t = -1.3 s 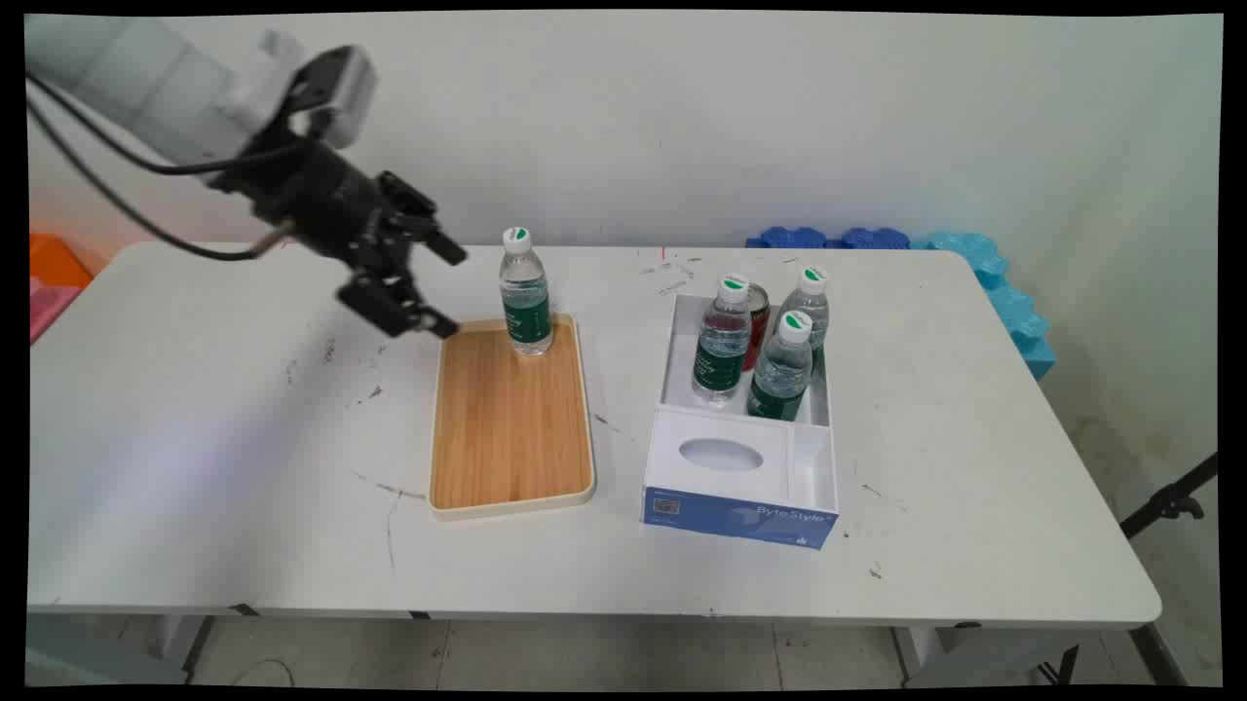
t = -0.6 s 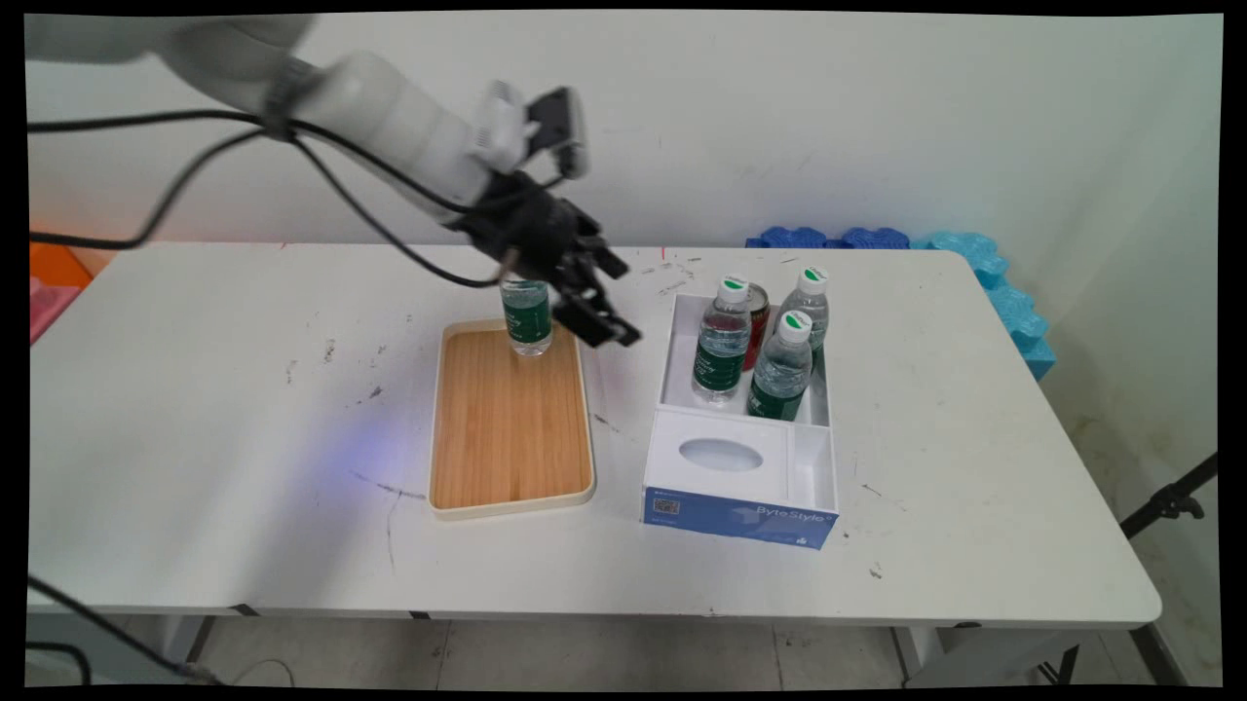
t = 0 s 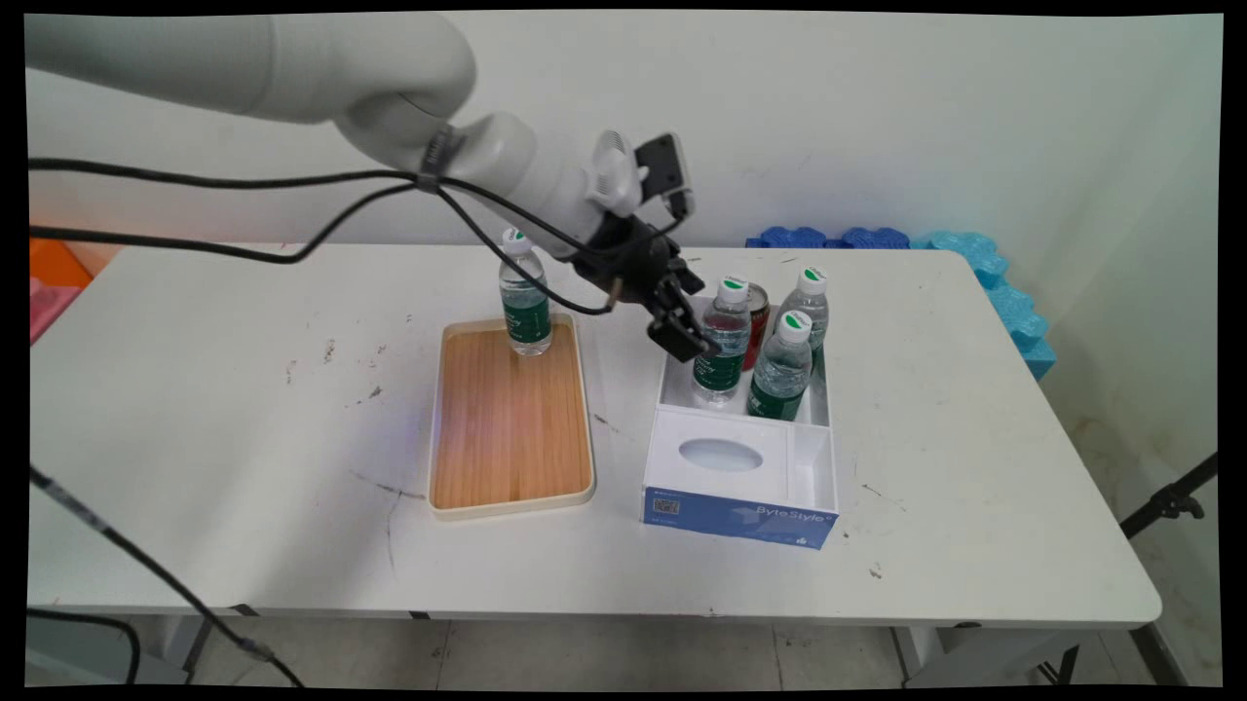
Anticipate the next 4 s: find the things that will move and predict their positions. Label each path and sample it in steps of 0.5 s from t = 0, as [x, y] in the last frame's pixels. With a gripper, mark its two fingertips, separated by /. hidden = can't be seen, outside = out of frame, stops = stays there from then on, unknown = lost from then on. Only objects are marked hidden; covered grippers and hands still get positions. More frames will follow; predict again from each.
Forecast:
clear water bottle with green label: [723, 345] [723, 345] [725, 347] [719, 301] [630, 283] [542, 285] [476, 298] [453, 305] [454, 307]
black robot gripper: [715, 352]/[701, 288] [737, 358]/[724, 297] [742, 349]/[733, 312] [737, 301]/[725, 266] [642, 282]/[633, 247] [551, 283]/[545, 248] [484, 296]/[480, 263] [461, 305]/[459, 272] [463, 306]/[460, 273]

